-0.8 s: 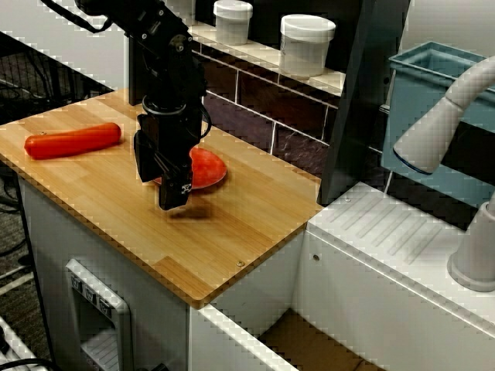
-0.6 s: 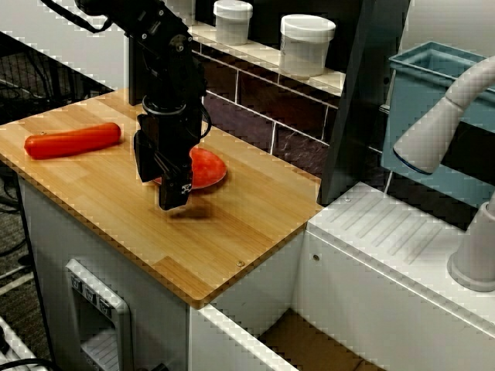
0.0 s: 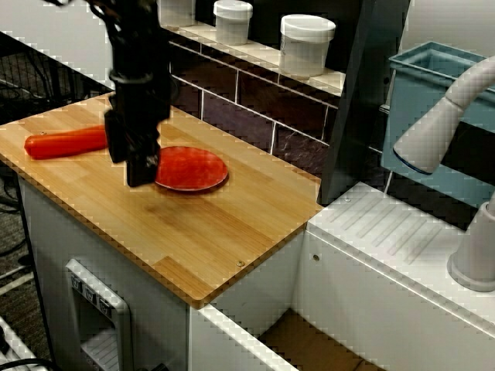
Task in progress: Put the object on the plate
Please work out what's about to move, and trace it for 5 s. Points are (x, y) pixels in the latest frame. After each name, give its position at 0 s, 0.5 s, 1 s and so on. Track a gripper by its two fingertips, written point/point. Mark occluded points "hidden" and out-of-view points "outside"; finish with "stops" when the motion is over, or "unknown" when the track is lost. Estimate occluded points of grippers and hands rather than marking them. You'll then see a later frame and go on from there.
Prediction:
red toy sausage: (73, 141) (73, 141) (73, 141) (73, 141) (73, 141) (73, 141) (73, 142) (72, 144) (91, 143) (139, 140) (165, 149)
black robot gripper: (140, 184)/(121, 160) (96, 151)/(78, 129) (77, 135)/(57, 116) (79, 121)/(60, 104) (79, 133)/(60, 114) (80, 144)/(60, 125) (80, 148)/(62, 130) (81, 151)/(65, 134) (102, 152)/(86, 135) (151, 151)/(135, 132) (177, 161)/(161, 141)

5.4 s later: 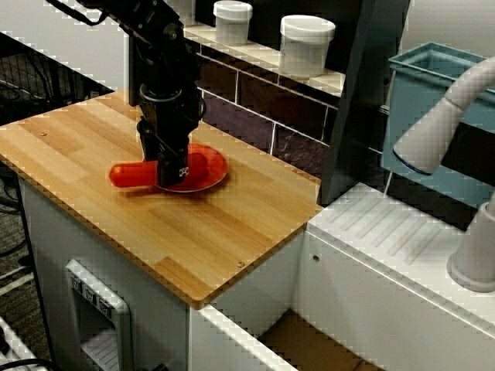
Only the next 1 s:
red toy sausage: (159, 172) (165, 155) (169, 159)
black robot gripper: (172, 184)/(155, 164) (177, 167)/(160, 148) (183, 166)/(161, 144)

